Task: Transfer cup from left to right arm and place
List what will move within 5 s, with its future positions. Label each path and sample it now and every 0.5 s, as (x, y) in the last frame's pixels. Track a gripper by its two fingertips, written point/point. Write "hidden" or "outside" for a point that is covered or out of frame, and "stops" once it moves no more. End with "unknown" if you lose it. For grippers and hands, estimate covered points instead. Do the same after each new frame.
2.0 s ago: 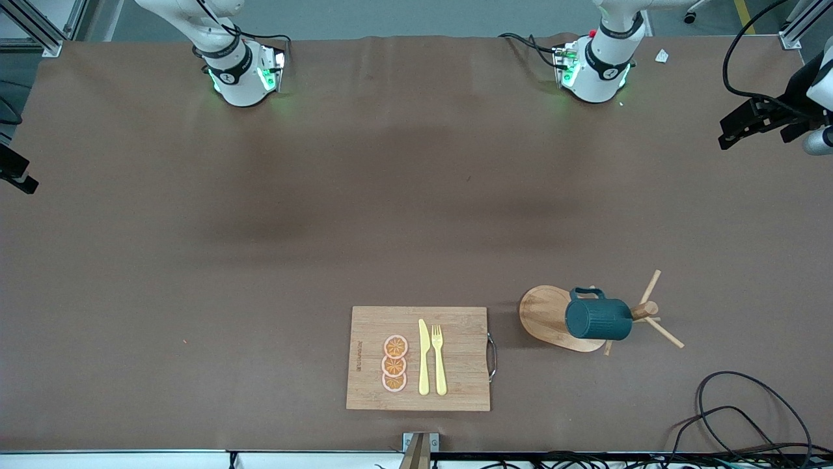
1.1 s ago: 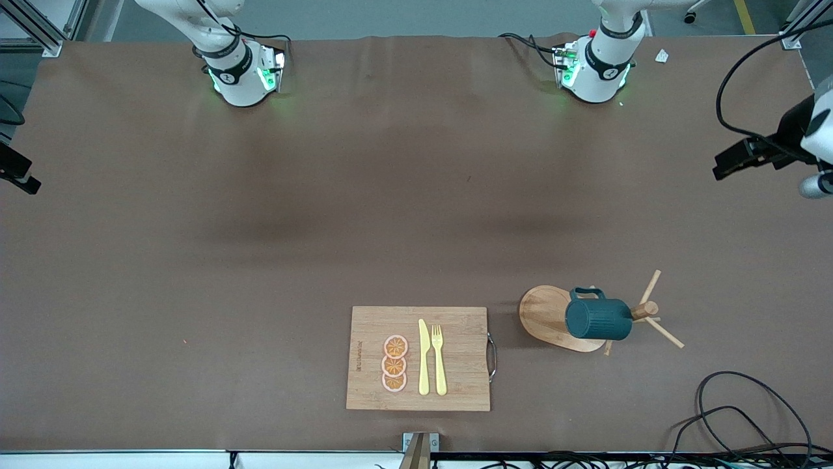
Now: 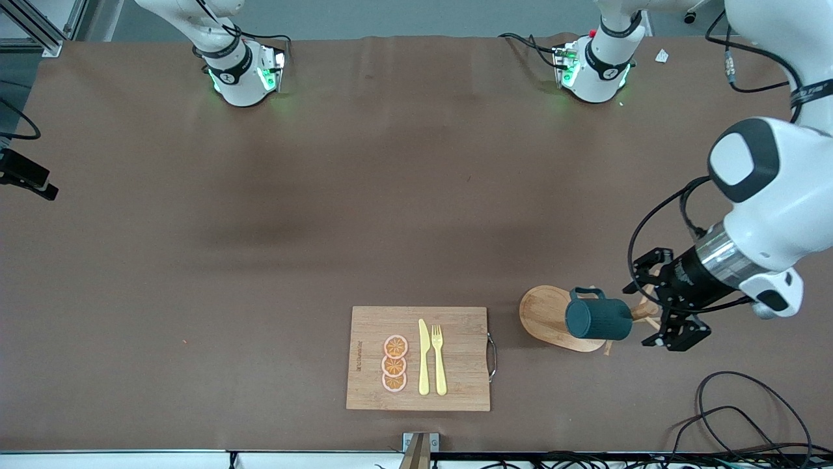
dark teal cup: (599, 317) (599, 317) (599, 317) (598, 321) (592, 321) (556, 306) (492, 277) (441, 259) (409, 258) (393, 259) (383, 259)
robot's left gripper: (646, 343)/(627, 295) (635, 351)/(617, 304) (619, 350)/(608, 305) (606, 348)/(597, 305) (594, 344)/(587, 306) (572, 334)/(569, 295) (492, 294)/(503, 259) (415, 261)/(440, 241) (389, 258)/(421, 250) (366, 261)/(397, 261) (369, 261)/(399, 262)
robot's right gripper: outside/(53, 195) (5, 190)/(60, 192) (8, 183)/(62, 185) (16, 184)/(70, 185) (14, 185)/(69, 185) (15, 185)/(69, 185) (10, 184)/(64, 185) (3, 182)/(57, 185) stops

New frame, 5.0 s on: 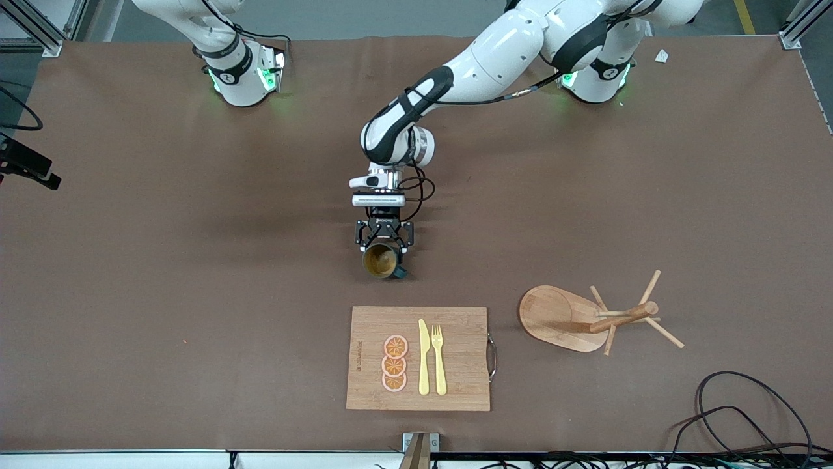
dark teal cup: (383, 259) (384, 253) (384, 253) (384, 253) (384, 253) (384, 253) (384, 253) (380, 257) (329, 269) (241, 285) (194, 294)
robot's left gripper: (369, 261)/(399, 263) (362, 224)/(394, 221) (350, 165)/(383, 152) (417, 187)/(453, 162) (570, 246)/(608, 215) (678, 219)/(726, 197) (719, 161)/(773, 153) (704, 142)/(761, 142) (707, 145)/(764, 146) (702, 145)/(758, 146) (706, 140)/(763, 141)
robot's right gripper: (2, 182)/(56, 184) (17, 182)/(69, 186) (94, 197)/(137, 208) (153, 219)/(194, 232) (272, 235)/(304, 258) (366, 232)/(398, 252) (382, 246)/(409, 259) (389, 253)/(397, 257) (350, 264)/(351, 264) (246, 275)/(247, 274) (194, 284)/(195, 282)

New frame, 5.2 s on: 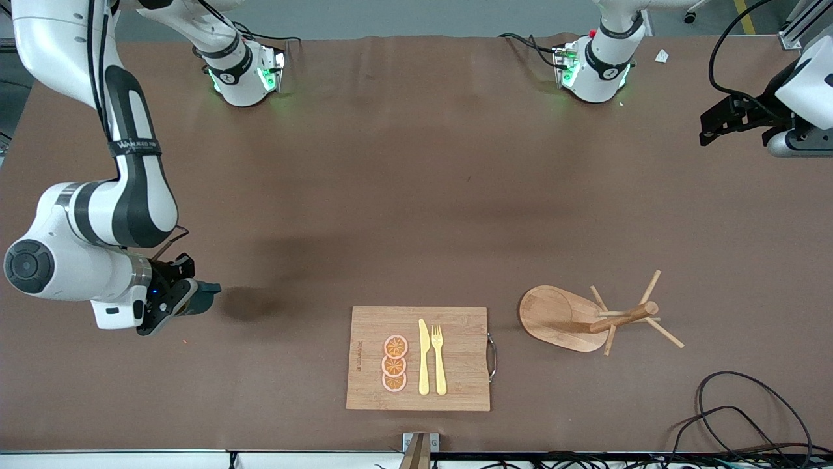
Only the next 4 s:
robot's left gripper: (703, 141)/(760, 142) (697, 139)/(754, 139) (695, 139)/(752, 140) (694, 139)/(751, 139) (696, 130)/(753, 130) (696, 125)/(752, 125) (693, 126)/(750, 126) (696, 133)/(754, 134) (697, 133)/(755, 134)
robot's right gripper: (190, 284)/(192, 283) (182, 282)/(184, 280) (183, 285)/(194, 278) (136, 289)/(173, 273) (68, 257)/(115, 250) (21, 215)/(72, 218) outside/(38, 195) stops

